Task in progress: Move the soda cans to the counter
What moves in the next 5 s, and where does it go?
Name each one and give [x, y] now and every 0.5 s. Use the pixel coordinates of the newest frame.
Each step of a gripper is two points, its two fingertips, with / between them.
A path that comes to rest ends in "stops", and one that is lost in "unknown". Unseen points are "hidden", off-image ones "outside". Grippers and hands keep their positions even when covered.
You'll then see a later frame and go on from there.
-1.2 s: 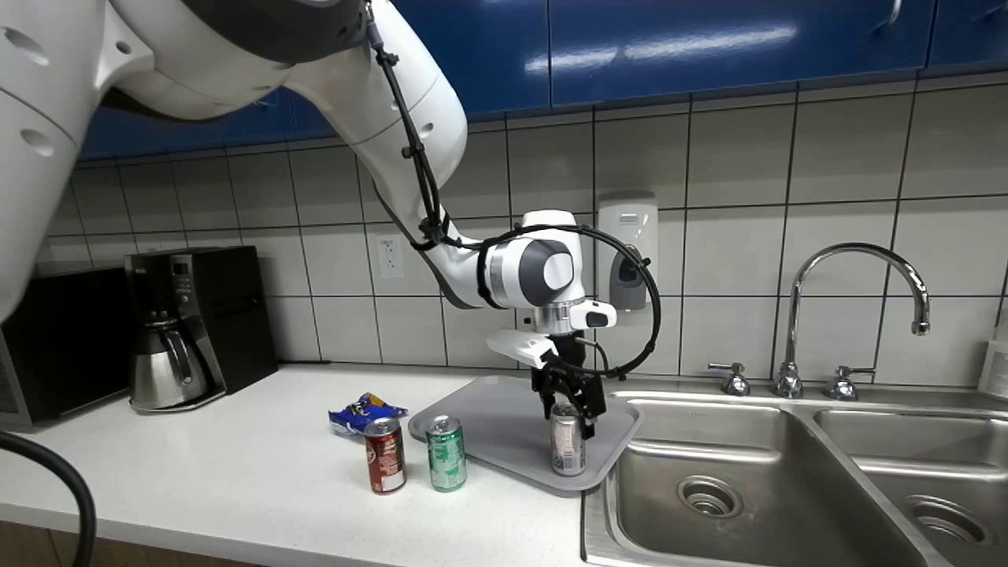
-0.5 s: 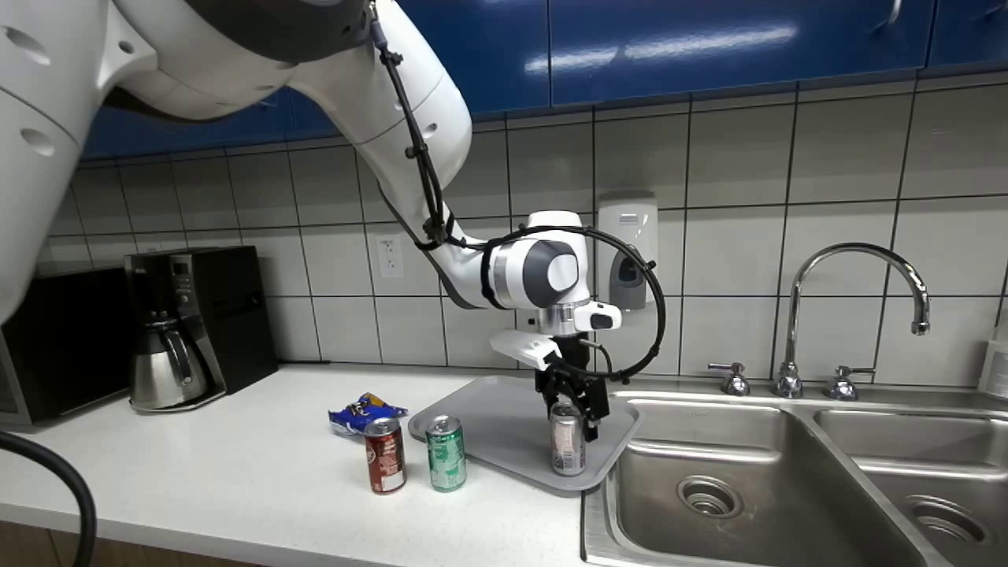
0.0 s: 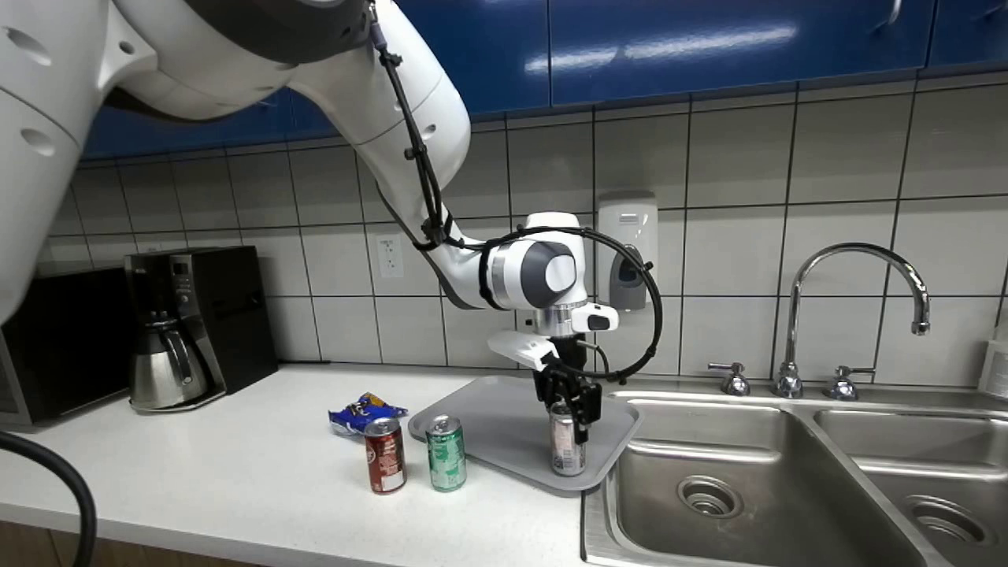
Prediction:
silver soda can: [567, 439] [565, 435] [561, 425] [551, 413] [523, 422] [506, 438] [498, 458] [496, 474] stops
gripper: [582, 443]/[558, 431] [582, 442]/[558, 430] [579, 429]/[554, 417] [570, 418]/[545, 406] [542, 423]/[518, 411] [519, 440]/[494, 427] [514, 463]/[488, 450] [512, 477]/[486, 462] [516, 476]/[481, 457] [521, 467]/[482, 447] [527, 434]/[487, 418]

